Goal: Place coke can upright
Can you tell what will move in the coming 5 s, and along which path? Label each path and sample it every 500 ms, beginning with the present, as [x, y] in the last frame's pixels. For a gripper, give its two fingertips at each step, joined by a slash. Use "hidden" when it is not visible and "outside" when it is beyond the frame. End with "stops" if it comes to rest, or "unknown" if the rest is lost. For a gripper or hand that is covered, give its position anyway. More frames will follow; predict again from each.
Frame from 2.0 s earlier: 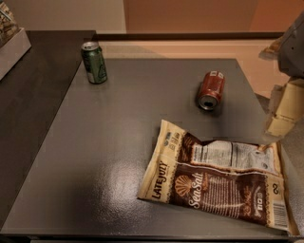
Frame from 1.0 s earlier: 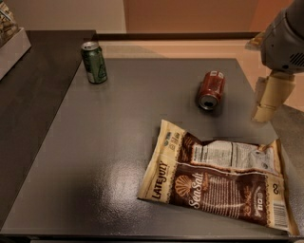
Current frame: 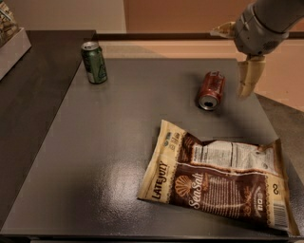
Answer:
red coke can: [212, 90] [212, 90] [212, 90] [212, 90] [212, 90] [212, 90] [212, 90] [212, 90] [210, 89] [206, 85] [201, 75]
robot gripper: [211, 33]/[241, 98] [203, 40]/[242, 98] [195, 46]/[243, 97] [187, 55]/[245, 98] [182, 66]/[247, 99] [180, 78]/[247, 102] [178, 83]/[244, 103] [179, 85]/[239, 103] [186, 90]/[227, 103] [191, 88]/[215, 99] [185, 72]/[206, 90]

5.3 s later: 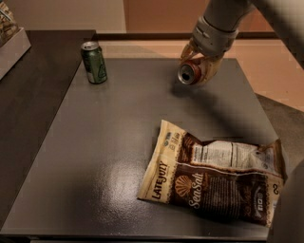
red coke can: [198, 68] [196, 63] [198, 59] [201, 64] [197, 69] [189, 68] [185, 70] [182, 73] [181, 76] [179, 81] [179, 84]
robot gripper: [181, 62]/[200, 84] [181, 52]/[194, 76] [183, 47]/[191, 71] [189, 48]/[191, 71] [188, 54]/[186, 75] [184, 53]/[180, 72] [181, 55]/[176, 72] [179, 58]/[174, 75] [179, 61]/[173, 78] [178, 65]/[172, 83] [178, 63]/[176, 93]

